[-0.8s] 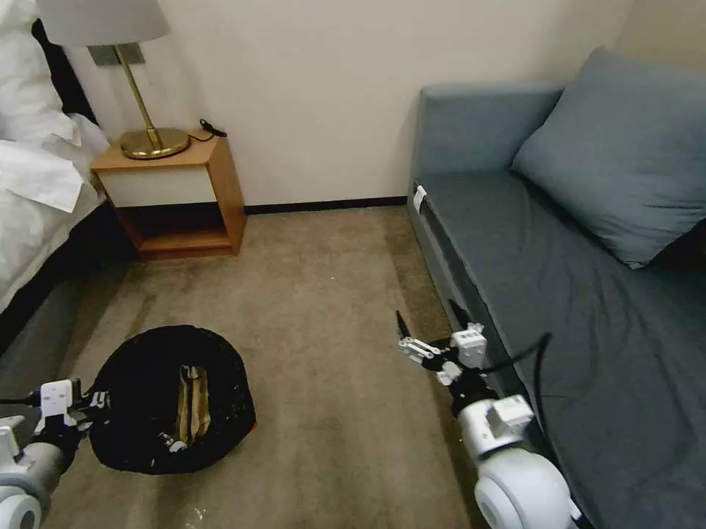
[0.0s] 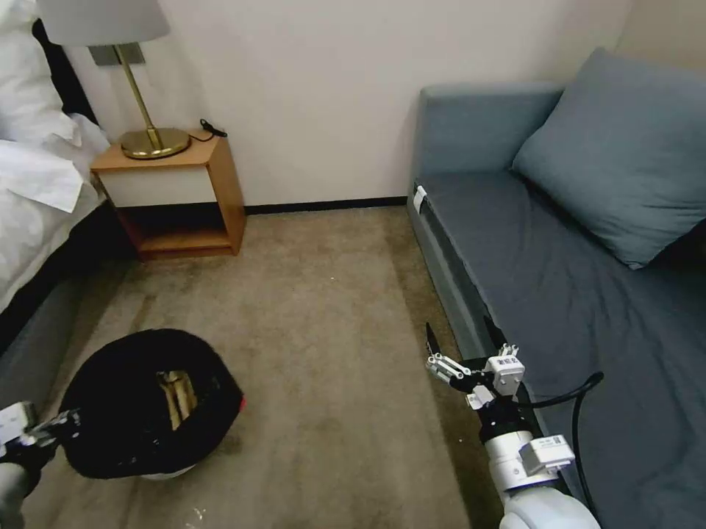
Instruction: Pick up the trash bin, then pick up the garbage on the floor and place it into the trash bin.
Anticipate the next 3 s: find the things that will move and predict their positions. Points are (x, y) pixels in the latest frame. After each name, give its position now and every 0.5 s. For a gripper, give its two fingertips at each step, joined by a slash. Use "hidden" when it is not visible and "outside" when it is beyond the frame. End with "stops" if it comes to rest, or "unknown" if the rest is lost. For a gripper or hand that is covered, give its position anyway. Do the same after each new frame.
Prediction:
trash bin with black liner: (150, 404) (130, 431) (122, 432) stops
robot's left gripper: (82, 402)/(85, 400) (61, 439)/(64, 437) (41, 443)/(62, 427) (3, 383)/(64, 360) (41, 326)/(120, 319) (80, 331)/(156, 328) (80, 331)/(156, 329)

